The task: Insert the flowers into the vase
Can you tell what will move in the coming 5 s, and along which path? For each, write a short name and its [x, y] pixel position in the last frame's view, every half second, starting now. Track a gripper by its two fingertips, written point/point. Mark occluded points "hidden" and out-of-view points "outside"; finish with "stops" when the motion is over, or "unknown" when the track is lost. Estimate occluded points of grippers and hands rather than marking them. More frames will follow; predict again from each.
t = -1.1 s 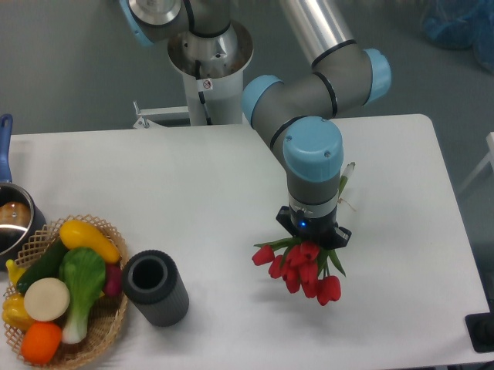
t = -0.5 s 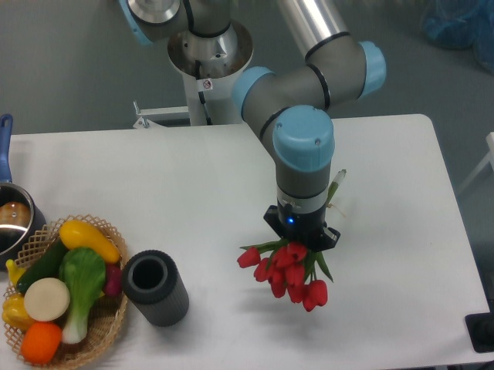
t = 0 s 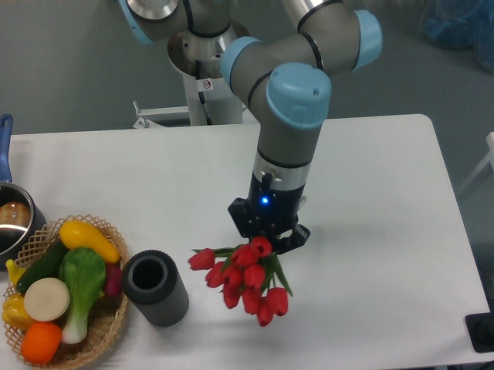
red tulip bouquet: [252, 265] [202, 281] [160, 269] [137, 259] [115, 247] [90, 236] [91, 247] [85, 261] [89, 273] [96, 278] [99, 282]
gripper: [257, 258]/[257, 258] [212, 274]/[212, 274] [173, 260]/[173, 260] [153, 253]/[153, 253] [141, 248]/[141, 248] [103, 232]/[103, 232] [109, 250]/[109, 250] [99, 258]/[99, 258] [105, 272]/[105, 272] [112, 276]/[111, 274] [109, 284]/[106, 280]

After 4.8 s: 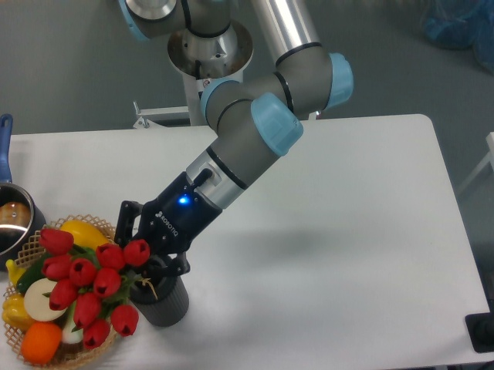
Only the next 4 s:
red tulip bouquet: [100, 283] [96, 281] [97, 281] [103, 288] [118, 279] [135, 264] [141, 253] stops
gripper: [114, 282]/[112, 280] [111, 283]/[104, 273] [115, 283]/[105, 270] [127, 292]/[107, 266] [140, 286]/[116, 252] [165, 270]/[132, 229] [198, 253]/[160, 215] [257, 236]/[212, 205] [336, 218]/[294, 201]

